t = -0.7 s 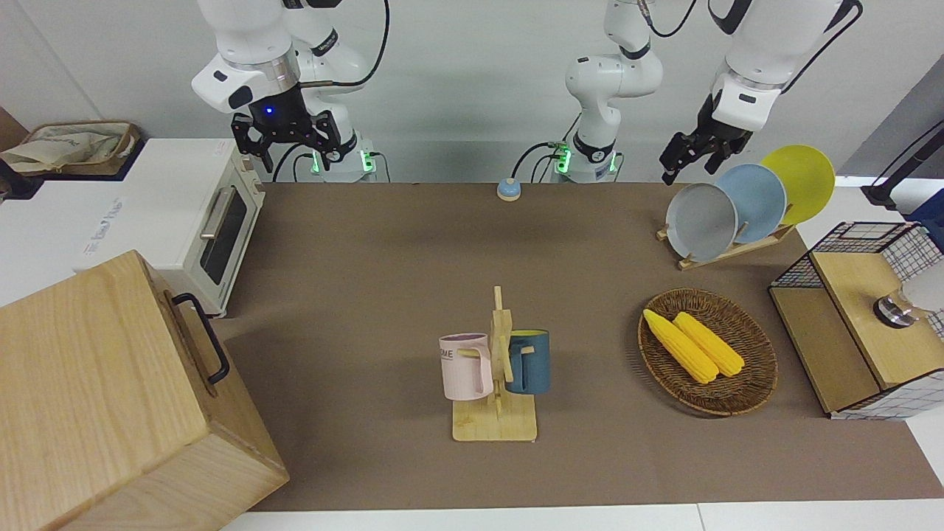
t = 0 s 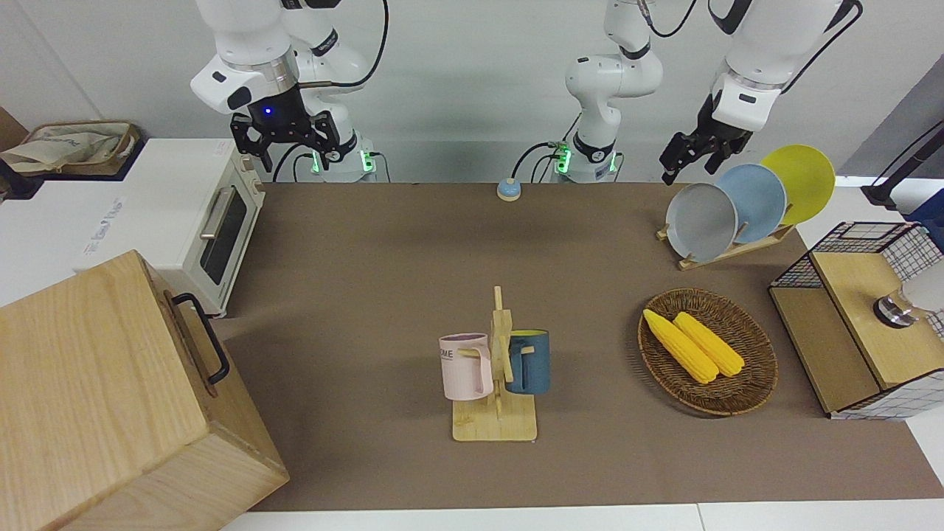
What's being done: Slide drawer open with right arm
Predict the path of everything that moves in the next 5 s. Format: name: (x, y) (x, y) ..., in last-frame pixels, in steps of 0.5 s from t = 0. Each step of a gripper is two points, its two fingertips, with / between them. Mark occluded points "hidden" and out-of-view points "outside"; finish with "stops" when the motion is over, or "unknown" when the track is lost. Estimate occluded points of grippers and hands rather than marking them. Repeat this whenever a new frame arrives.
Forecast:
wooden drawer with black handle: (118, 392) (118, 392) (118, 392) (118, 392) (118, 392) (118, 392) (118, 392) (118, 392) (118, 392) (118, 392) (138, 382)
robot's right gripper: (273, 168)/(325, 167) (270, 167)/(323, 165) (269, 167)/(322, 165) (275, 167)/(330, 167) (284, 193)/(332, 202) (279, 230)/(312, 246) (264, 263)/(288, 284) (228, 286)/(251, 308) (185, 307)/(211, 331) (186, 326)/(197, 335) (209, 322)/(214, 327)

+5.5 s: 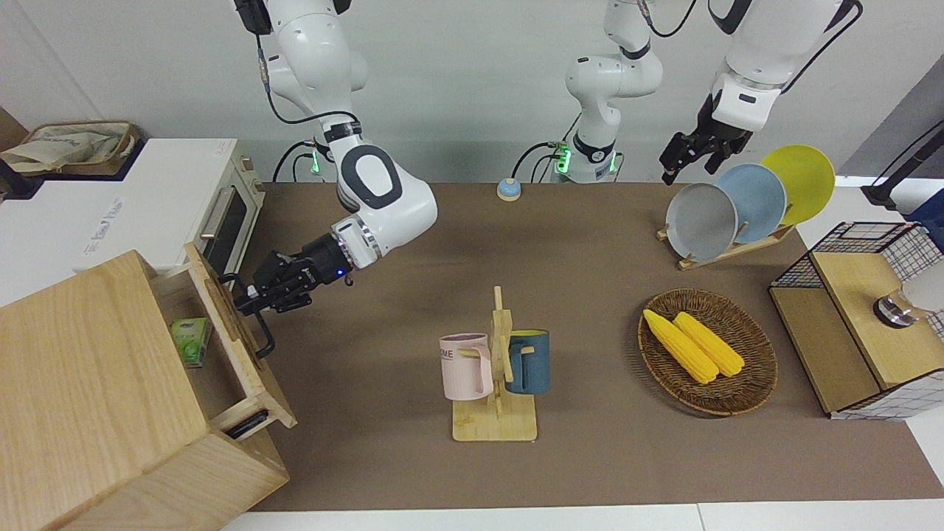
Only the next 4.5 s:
wooden drawer with black handle: (165, 369) (204, 347) (233, 331) (261, 315) (274, 309) stops
small green box: (186, 342) (227, 320) (258, 302) (287, 284) (301, 277) stops
robot's right gripper: (254, 298)/(259, 303) (298, 274)/(302, 280) (327, 256)/(331, 261) (349, 241)/(352, 246) (350, 235)/(355, 244) (356, 203)/(373, 234) (378, 195)/(396, 223) (389, 190)/(419, 211) (375, 178)/(421, 191) (326, 175)/(376, 179)

